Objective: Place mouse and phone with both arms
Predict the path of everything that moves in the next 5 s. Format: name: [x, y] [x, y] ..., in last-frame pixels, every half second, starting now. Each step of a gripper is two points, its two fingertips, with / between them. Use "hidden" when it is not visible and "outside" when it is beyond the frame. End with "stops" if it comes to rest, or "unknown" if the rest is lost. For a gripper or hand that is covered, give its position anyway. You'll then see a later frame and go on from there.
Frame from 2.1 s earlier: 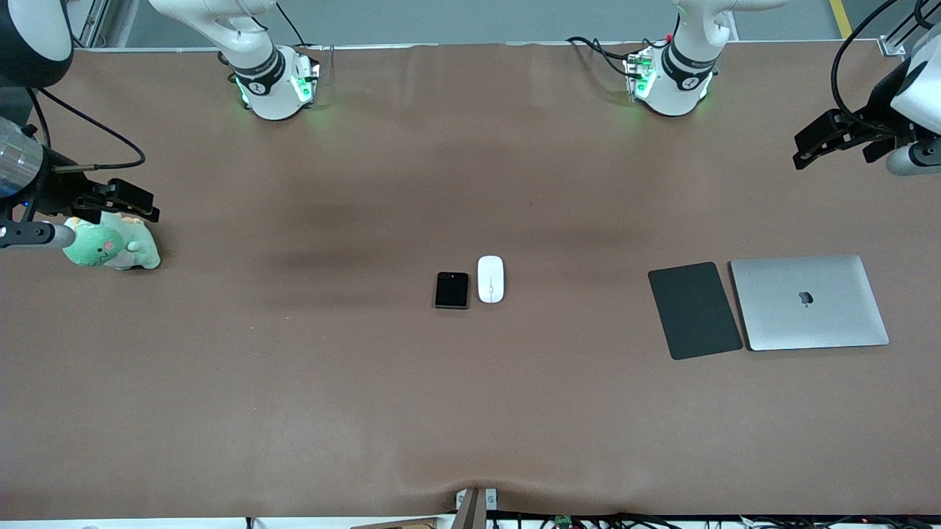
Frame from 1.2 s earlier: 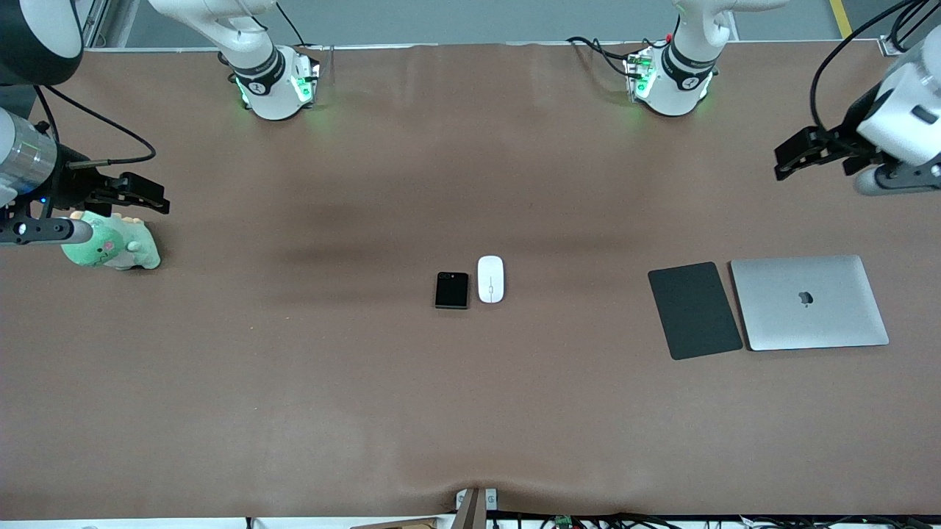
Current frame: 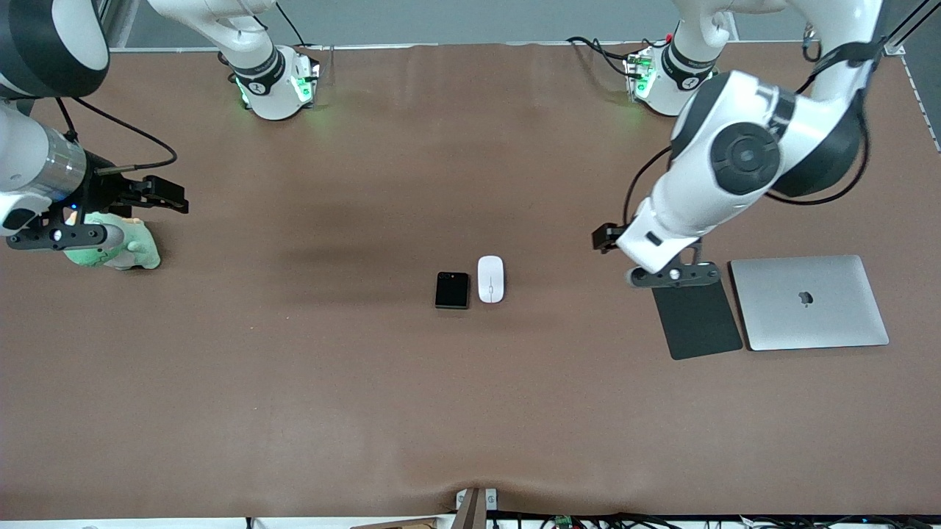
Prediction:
robot's left gripper: [604, 249]/[653, 247] [522, 257]/[565, 251] [496, 274]/[535, 268] [483, 282]/[519, 276] [474, 287]/[509, 282] [472, 289]/[503, 285] [473, 289]/[502, 286] [472, 286]/[499, 283] [474, 283]/[498, 281] [480, 289]/[504, 287] [511, 308]/[536, 304]
robot's right gripper: [133, 212]/[185, 208] [152, 224]/[201, 220] [165, 245]/[212, 242] [237, 272]/[279, 267] [301, 271]/[345, 268] [316, 279]/[360, 276] [353, 284]/[395, 284] [347, 300]/[389, 300] [330, 308]/[373, 307] [351, 297]/[394, 300] [380, 298]/[421, 299]

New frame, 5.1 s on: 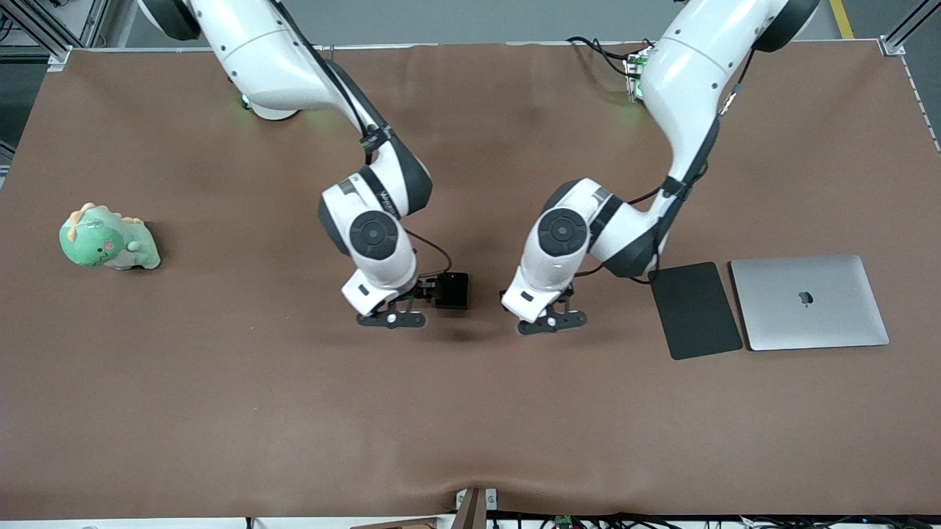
white computer mouse: hidden [609, 310] [653, 315] [674, 315] [690, 315] stops
small black phone: [451, 289] [451, 289] [451, 289] [451, 289] [451, 289] [433, 298] [399, 308] [305, 310] [229, 294] [174, 282] [178, 283]
robot's left gripper: [516, 310]/[541, 306] [588, 325]/[615, 322] [643, 330]/[669, 326] [679, 326]/[704, 322] [680, 323]/[704, 319] [684, 324]/[707, 320] [683, 324]/[706, 320] [682, 323]/[706, 319] [682, 323]/[706, 319] [678, 327]/[716, 321] [700, 337]/[742, 330]
robot's right gripper: [386, 297]/[426, 298] [415, 300]/[454, 298] [427, 299]/[465, 296] [433, 297]/[471, 295] [434, 297]/[471, 296] [435, 302]/[465, 303] [383, 319]/[417, 321] [281, 328]/[316, 330] [205, 302]/[240, 303] [148, 294]/[181, 292] [163, 285]/[193, 284]

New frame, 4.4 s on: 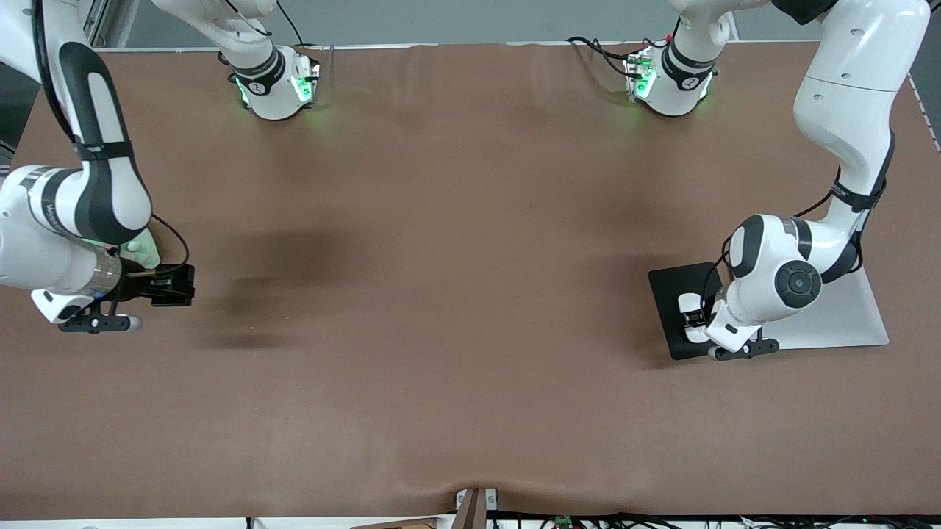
robot's left gripper: [678, 325]/[715, 319] [694, 338]/[734, 331] [726, 322]/[773, 314] [751, 275]/[805, 266] [765, 222]/[823, 213] [768, 208]/[827, 198] [769, 201]/[828, 192] [770, 197]/[830, 190] stops
robot's right gripper: [156, 294]/[190, 293] [157, 288]/[188, 287] [166, 289]/[195, 289] [163, 290]/[193, 290] [166, 299]/[203, 297] [141, 293]/[182, 290] [114, 281]/[161, 279] [97, 247]/[149, 246] [87, 209]/[142, 210] [73, 189]/[129, 190] [67, 178]/[123, 178]

